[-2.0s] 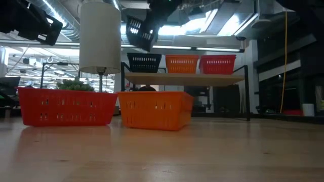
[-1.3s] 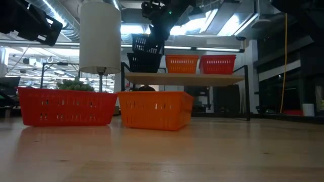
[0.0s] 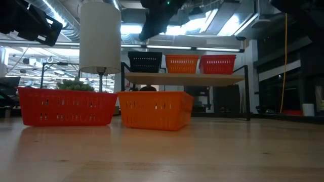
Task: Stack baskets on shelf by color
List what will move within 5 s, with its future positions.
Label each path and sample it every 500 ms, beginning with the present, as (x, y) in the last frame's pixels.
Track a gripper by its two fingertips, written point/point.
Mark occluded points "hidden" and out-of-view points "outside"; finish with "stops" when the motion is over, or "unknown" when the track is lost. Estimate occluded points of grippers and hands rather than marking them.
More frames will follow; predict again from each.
orange plastic basket: (156, 110) (156, 110) (156, 110) (156, 110) (157, 108) (159, 108) (162, 110) (162, 110) (171, 49) (180, 3) (187, 37)
robot's left gripper: (50, 31)/(41, 27) (50, 31)/(41, 28) (50, 31)/(41, 28) (50, 31)/(41, 28) (50, 31)/(41, 28) (50, 32)/(40, 28) (49, 33)/(40, 29) (49, 35)/(40, 32) (49, 35)/(40, 32) (48, 38)/(39, 35) (49, 38)/(40, 35)
robot's right gripper: (138, 35)/(140, 37) (151, 22)/(153, 29) (139, 72)/(144, 76) (144, 83)/(150, 85) (143, 85)/(149, 85) (142, 107)/(148, 105) (140, 102)/(146, 100) (148, 119)/(154, 116) (164, 57)/(164, 57) (179, 8)/(179, 8) (188, 41)/(188, 41)

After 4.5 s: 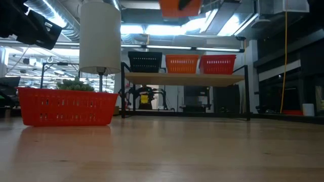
orange plastic basket: (180, 3) (187, 37) (180, 44) (181, 46) (182, 55) (182, 61) stops
red plastic basket: (67, 107) (67, 107) (67, 107) (67, 107) (67, 107) (67, 107) (67, 107) (75, 107) (92, 108) (101, 109) (185, 111)
robot's left gripper: (48, 38)/(39, 35) (49, 38)/(40, 35) (49, 38)/(41, 35) (49, 38)/(40, 35) (49, 38)/(40, 35) (49, 38)/(40, 35) (48, 70)/(42, 68) (40, 93)/(39, 93) (105, 47)/(102, 40) (36, 103)/(32, 101) (123, 95)/(121, 94)
robot's right gripper: (179, 8)/(179, 8) (188, 41)/(188, 41) (182, 45)/(182, 45) (181, 44)/(181, 44) (182, 45)/(182, 45) (179, 31)/(180, 33) (244, 2)/(241, 10) outside outside outside outside

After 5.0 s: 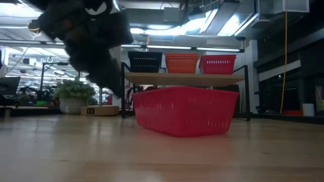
red plastic basket: (185, 111) (185, 111) (185, 111) (185, 111) (187, 111) (197, 54) (181, 1) (193, 0) (220, 27) (221, 42) (220, 43)
robot's left gripper: (123, 95)/(121, 94) (87, 65)/(84, 63) (78, 51)/(76, 51) (70, 23)/(68, 21) (69, 20)/(67, 18) (70, 41)/(69, 40) (76, 61)/(74, 60) (88, 63)/(85, 62) (76, 76)/(73, 75) (72, 54)/(69, 53) (69, 57)/(66, 56)
robot's right gripper: outside outside (207, 74)/(198, 74) (206, 90)/(198, 89) (222, 135)/(215, 130) (224, 99)/(224, 99) (188, 13)/(188, 13) outside (224, 29)/(224, 29) (226, 46)/(226, 46) (224, 46)/(224, 46)

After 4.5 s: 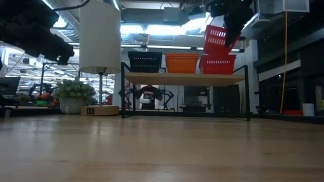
red plastic basket: (221, 42) (220, 43) (219, 45) (219, 46) (218, 53) (217, 63) stops
robot's left gripper: (72, 54)/(69, 53) (69, 57)/(66, 56) (67, 60)/(65, 58) (66, 62)/(64, 61) (65, 64)/(63, 63) (66, 65)/(63, 63) (69, 65)/(66, 64) stops
robot's right gripper: (226, 46)/(226, 46) (224, 46)/(224, 46) (223, 48)/(223, 48) (224, 51)/(224, 51) (225, 51)/(224, 51) (226, 42)/(227, 43) (234, 13)/(232, 20) (218, 25)/(213, 35) (260, 55)/(250, 60) (282, 38)/(269, 41) (300, 23)/(284, 28)

